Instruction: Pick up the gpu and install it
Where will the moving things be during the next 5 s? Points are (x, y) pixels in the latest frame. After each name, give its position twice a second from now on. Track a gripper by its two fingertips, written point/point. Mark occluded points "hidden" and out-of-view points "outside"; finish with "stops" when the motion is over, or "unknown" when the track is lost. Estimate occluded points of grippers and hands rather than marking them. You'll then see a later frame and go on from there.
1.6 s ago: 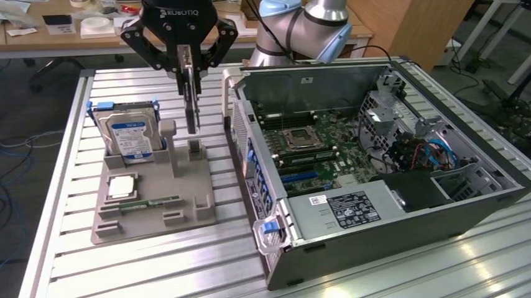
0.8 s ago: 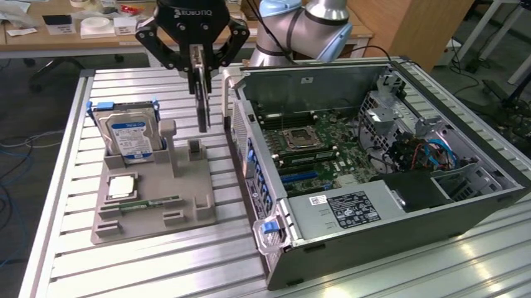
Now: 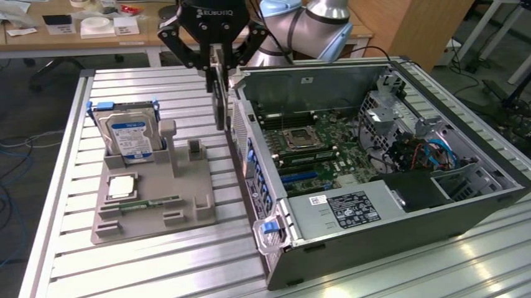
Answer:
graphics card: (219, 89) (233, 89) (247, 88) (261, 88) (275, 87) (289, 86) (302, 85) (314, 84) (326, 83) (337, 82) (342, 81)
gripper: (168, 99)/(154, 100) (182, 96)/(169, 98) (198, 93)/(185, 95) (213, 91)/(201, 92) (228, 88)/(217, 90) (243, 86)/(232, 87) (257, 83)/(246, 85) (270, 81)/(260, 82) (283, 79)/(273, 80) (293, 77)/(284, 78) (298, 76)/(288, 78)

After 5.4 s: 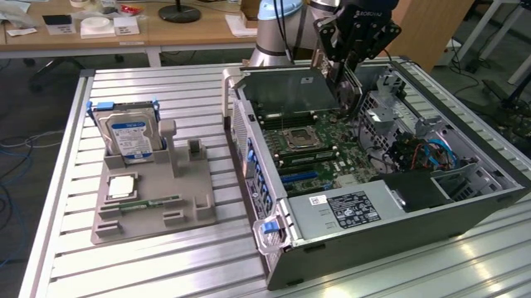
graphics card: (342, 81) (344, 81) (347, 81) (352, 80) (358, 79) (364, 78) (371, 77) (377, 76) (380, 76) stops
gripper: (298, 76)/(288, 78) (299, 76)/(289, 77) (304, 75)/(295, 77) (310, 74)/(301, 76) (311, 74)/(302, 75) (316, 73)/(307, 75) (325, 72)/(317, 73) (334, 70)/(326, 71) (343, 69)/(335, 70) stops

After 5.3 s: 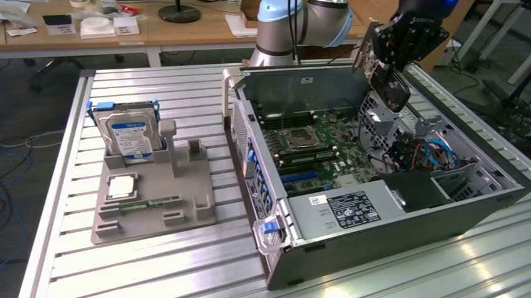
graphics card: (383, 78) (382, 81) (381, 83) (380, 85) (381, 87) (380, 89) stops
gripper: (345, 72)/(337, 73) (343, 76)/(335, 77) (341, 80)/(334, 81) (342, 81)/(334, 82) (343, 82)/(336, 83) (342, 86)/(334, 87) stops

